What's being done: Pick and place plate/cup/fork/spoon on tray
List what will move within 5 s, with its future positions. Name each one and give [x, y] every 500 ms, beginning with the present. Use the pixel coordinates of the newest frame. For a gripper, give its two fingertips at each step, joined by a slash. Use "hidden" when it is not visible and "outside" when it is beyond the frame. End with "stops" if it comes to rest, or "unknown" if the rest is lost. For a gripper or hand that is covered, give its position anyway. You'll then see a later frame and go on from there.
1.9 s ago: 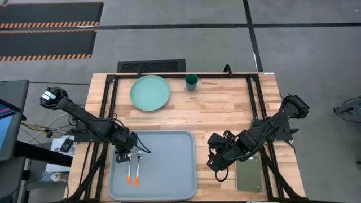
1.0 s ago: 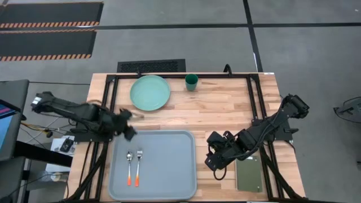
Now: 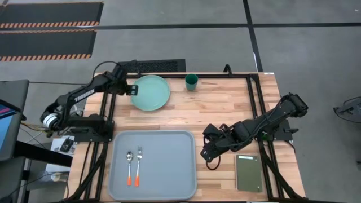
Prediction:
mint green plate: [150, 92] [150, 92] [150, 92] [150, 92] [150, 92] [151, 92] [153, 98] [154, 97] [156, 103] [159, 119] [163, 135]
robot's left gripper: [128, 92]/[132, 92] [134, 95]/[138, 95] [128, 86]/[132, 86] [129, 90]/[133, 90] [130, 91]/[133, 91] [132, 96]/[136, 97] [135, 97]/[135, 97] [136, 96]/[136, 96] [137, 93]/[137, 93] [141, 104]/[141, 104] [146, 121]/[146, 121]

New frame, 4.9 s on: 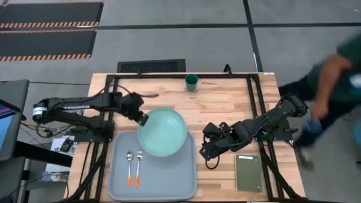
mint green plate: [162, 132] [165, 147] [169, 163] [169, 168] [170, 171] stops
robot's left gripper: [145, 119]/[145, 119] [149, 131]/[149, 131] [156, 146]/[156, 146] [153, 153]/[153, 153] [156, 153]/[156, 153] [156, 155]/[156, 155] [157, 153]/[157, 154] [157, 152]/[158, 154] [155, 151]/[159, 157] [158, 140]/[162, 144] [165, 109]/[170, 112]

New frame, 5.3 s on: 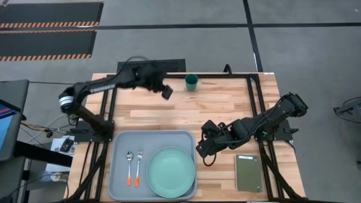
dark green cup: [191, 82] [191, 82] [191, 82] [191, 83] [191, 87] [189, 91] [183, 94] [174, 100] [162, 115] [150, 131] [149, 134]
robot's left gripper: [167, 87]/[172, 91] [177, 70]/[182, 74] [181, 77]/[186, 81] [183, 79]/[187, 82] [183, 84]/[185, 85] [184, 87]/[184, 87] [178, 91]/[178, 91] [166, 90]/[166, 90] [149, 107]/[149, 107] [143, 125]/[143, 125] [142, 126]/[142, 126]

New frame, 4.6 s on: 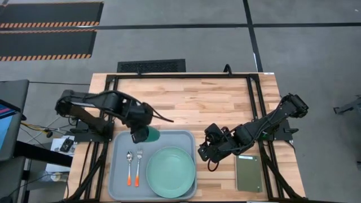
dark green cup: [148, 134] [149, 134] [150, 135] [152, 135] [155, 136] [156, 136] stops
robot's left gripper: [142, 127]/[142, 127] [144, 125]/[144, 125] [147, 125]/[147, 125] [148, 132]/[148, 132] [152, 130]/[152, 130] [154, 130]/[154, 130] [153, 131]/[153, 131] [155, 130]/[155, 130] [156, 128]/[156, 130] [153, 127]/[155, 133] [157, 125]/[160, 131]

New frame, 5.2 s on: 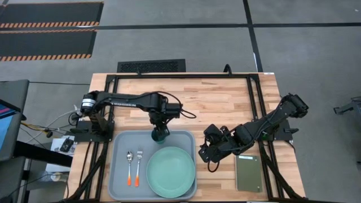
robot's left gripper: [158, 123]/[160, 129] [160, 109]/[163, 116] [145, 93]/[148, 99] [98, 69]/[99, 76] [108, 88]/[108, 94] [133, 111]/[132, 116] [126, 108]/[125, 113] [135, 114]/[134, 119] [137, 114]/[136, 119] [141, 119]/[140, 124] [141, 116]/[140, 122]
robot's right gripper: [200, 147]/[206, 140] [196, 142]/[201, 134] [203, 125]/[205, 113] [237, 84]/[241, 73] [249, 83]/[252, 75] [245, 92]/[246, 87] [253, 90]/[254, 84] [243, 119]/[239, 110] [233, 115]/[233, 107] [232, 113]/[232, 105] [227, 113]/[229, 106]

